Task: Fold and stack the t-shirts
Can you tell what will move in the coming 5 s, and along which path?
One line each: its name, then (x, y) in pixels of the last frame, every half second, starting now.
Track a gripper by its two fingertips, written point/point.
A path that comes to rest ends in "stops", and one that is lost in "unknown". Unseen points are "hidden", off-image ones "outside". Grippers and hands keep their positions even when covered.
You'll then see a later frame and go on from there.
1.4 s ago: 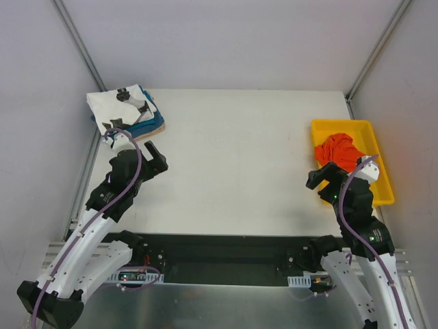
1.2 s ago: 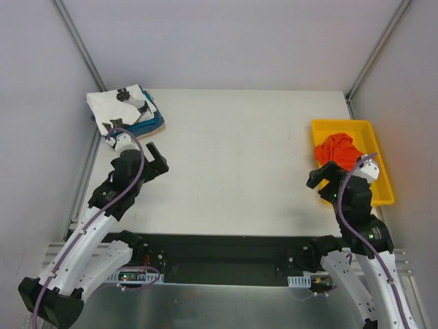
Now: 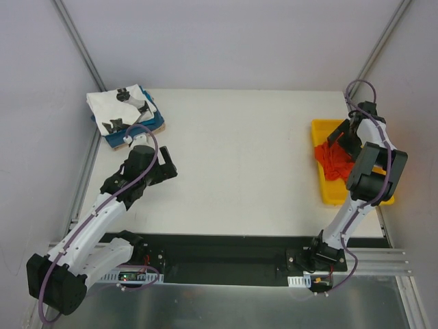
orange t-shirt: (339, 158) (320, 139) (301, 119) (278, 123) (249, 170) (244, 178) (244, 178) (245, 175) (246, 167) (249, 166) (252, 167)
robot's left gripper: (151, 174)/(174, 167) (151, 174)/(174, 167) (153, 177)/(176, 170) (156, 181)/(177, 174) (155, 185)/(176, 176) (157, 190)/(178, 181) (155, 190)/(177, 181) (155, 192)/(176, 183) (168, 193)/(188, 184) (204, 180)/(218, 176) (220, 181)/(220, 181)
robot's right gripper: (331, 146)/(349, 161) (337, 156)/(337, 157) (346, 121)/(347, 121) (261, 124)/(262, 123) (264, 160)/(288, 156) (232, 213)/(253, 202) (215, 232)/(233, 222) (231, 221)/(232, 221) (271, 168)/(271, 168) (294, 172)/(294, 172) (299, 173)/(300, 174)

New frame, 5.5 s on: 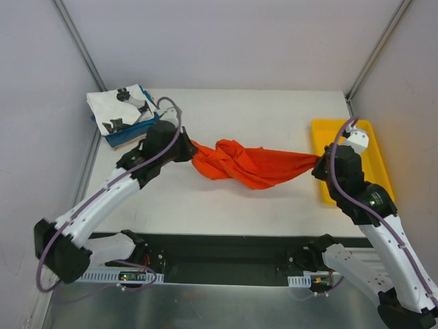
orange t-shirt: (249, 164) (234, 168) (226, 171) (230, 170) (230, 173) (228, 181) (226, 187) stops
robot's left gripper: (196, 148)/(196, 148) (143, 130)/(144, 130) (119, 133)/(120, 133) (99, 132)/(100, 133) (160, 111)/(185, 108) (161, 130)/(186, 126) (173, 141)/(195, 137) (188, 128)/(199, 126) (184, 130)/(194, 128) stops
robot's right gripper: (319, 160)/(320, 160) (337, 139)/(338, 139) (343, 143)/(344, 143) (376, 152)/(376, 152) (306, 122)/(319, 123) (285, 140)/(309, 142) (269, 180)/(292, 182) (269, 182)/(291, 184) (270, 185)/(292, 187) stops

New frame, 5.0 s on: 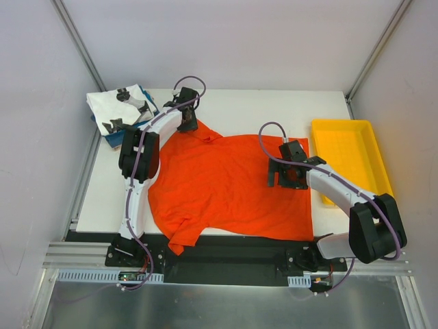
orange t-shirt: (226, 187) (226, 187) (226, 186) (226, 186) (226, 185) (226, 182) (226, 182) (226, 182) (226, 182) (227, 172) (227, 156)
robot's left gripper: (185, 131)/(192, 129) (184, 130)/(189, 129) (187, 127)/(188, 126) (186, 123)/(189, 122) (190, 115)/(191, 115) (199, 96)/(215, 86) (187, 107)/(207, 100) (177, 157)/(198, 150) (176, 164)/(197, 158) (177, 155)/(197, 149) (179, 139)/(199, 133)
robot's right gripper: (271, 185)/(293, 187) (271, 186)/(293, 187) (271, 186)/(294, 187) (272, 187)/(294, 189) (272, 188)/(295, 189) (274, 189)/(297, 190) (276, 184)/(299, 186) (278, 184)/(301, 188) (276, 187)/(298, 190) (275, 168)/(296, 173) (273, 150)/(294, 154)

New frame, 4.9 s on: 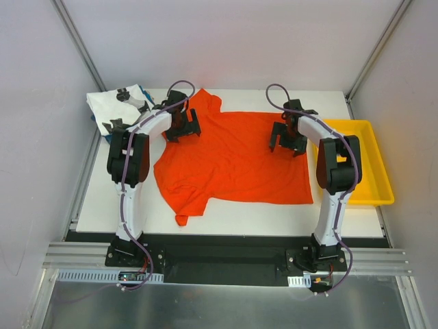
orange t-shirt: (227, 156) (227, 156) (227, 156) (227, 156) (227, 157) (227, 158) (227, 158) (227, 158) (227, 158) (226, 158) (223, 164)
robot's left gripper: (179, 140)/(199, 134) (165, 157)/(187, 149) (165, 196)/(183, 185) (171, 197)/(188, 185) (173, 193)/(189, 181) (169, 197)/(186, 185) (167, 204)/(186, 192) (173, 227)/(192, 217) (179, 228)/(189, 224) (188, 228)/(188, 227) (169, 237)/(170, 237)
robot's right gripper: (274, 151)/(294, 155) (237, 173)/(259, 170) (191, 217)/(210, 212) (196, 214)/(203, 213) (206, 215)/(206, 215) (215, 216)/(218, 215) (221, 208)/(245, 203) (257, 198)/(281, 200) (265, 197)/(289, 200) (269, 198)/(293, 203) (276, 198)/(299, 205)

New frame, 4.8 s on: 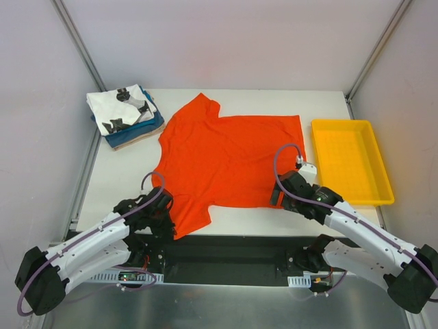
orange t-shirt: (223, 162) (222, 167) (222, 169) (222, 169) (222, 169) (222, 167) (224, 162) (223, 153) stops
robot's left gripper: (175, 233)/(175, 233) (167, 239)/(168, 238) (170, 229)/(171, 229) (170, 226)/(171, 225) (172, 222)/(173, 222) (178, 207)/(178, 207) (181, 186)/(181, 186) (182, 162)/(183, 161) (180, 152)/(180, 151) (180, 144)/(180, 144) (174, 148)/(188, 139)
robot's right gripper: (275, 198)/(298, 205) (288, 203)/(311, 214) (296, 209)/(311, 221) (296, 211)/(305, 218) (300, 214)/(302, 215) (300, 209)/(300, 209) (301, 194)/(301, 194) (304, 181)/(304, 181) (303, 171)/(303, 171) (302, 166)/(302, 166) (298, 159)/(309, 163)

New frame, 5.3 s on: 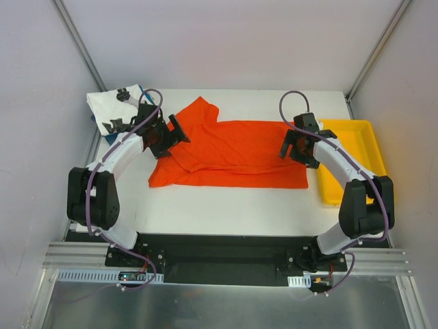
orange t-shirt: (223, 150) (223, 151) (223, 154) (222, 172) stops
robot's left gripper: (172, 153)/(190, 141) (173, 172)/(190, 159) (169, 184)/(187, 172) (163, 204)/(181, 190) (180, 198)/(191, 192) (190, 193)/(190, 192) (198, 185)/(198, 185) (200, 176)/(201, 175) (201, 169)/(209, 169) (181, 168)/(205, 168) (181, 183)/(204, 179)
robot's right gripper: (285, 158)/(306, 165) (269, 167)/(290, 173) (269, 176)/(289, 183) (271, 197)/(292, 204) (273, 196)/(294, 202) (277, 197)/(299, 204) (279, 198)/(301, 204) (282, 197)/(305, 203) stops

